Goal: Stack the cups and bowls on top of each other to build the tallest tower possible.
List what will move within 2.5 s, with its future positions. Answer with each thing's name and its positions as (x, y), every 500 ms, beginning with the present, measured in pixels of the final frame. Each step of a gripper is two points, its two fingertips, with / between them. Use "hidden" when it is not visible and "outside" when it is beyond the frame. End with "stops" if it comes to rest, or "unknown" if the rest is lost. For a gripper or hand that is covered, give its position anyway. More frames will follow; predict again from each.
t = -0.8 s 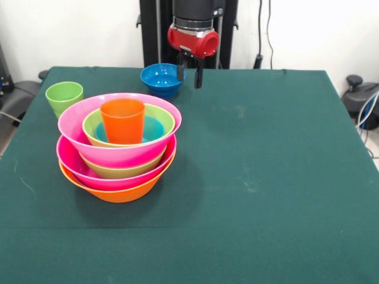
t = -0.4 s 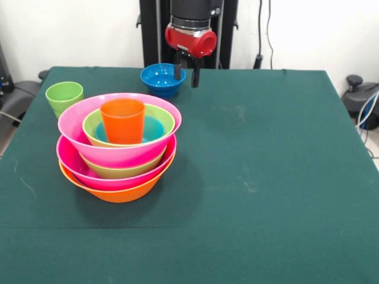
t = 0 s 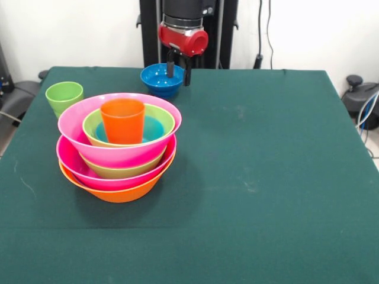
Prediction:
blue bowl: (163, 80) (163, 80) (163, 80) (163, 80) (166, 76) (169, 69)
gripper: (187, 84)/(175, 78) (181, 83)/(169, 77) (180, 84)/(169, 78) (185, 87)/(175, 79) (188, 86)/(179, 78) (188, 85)/(182, 80)

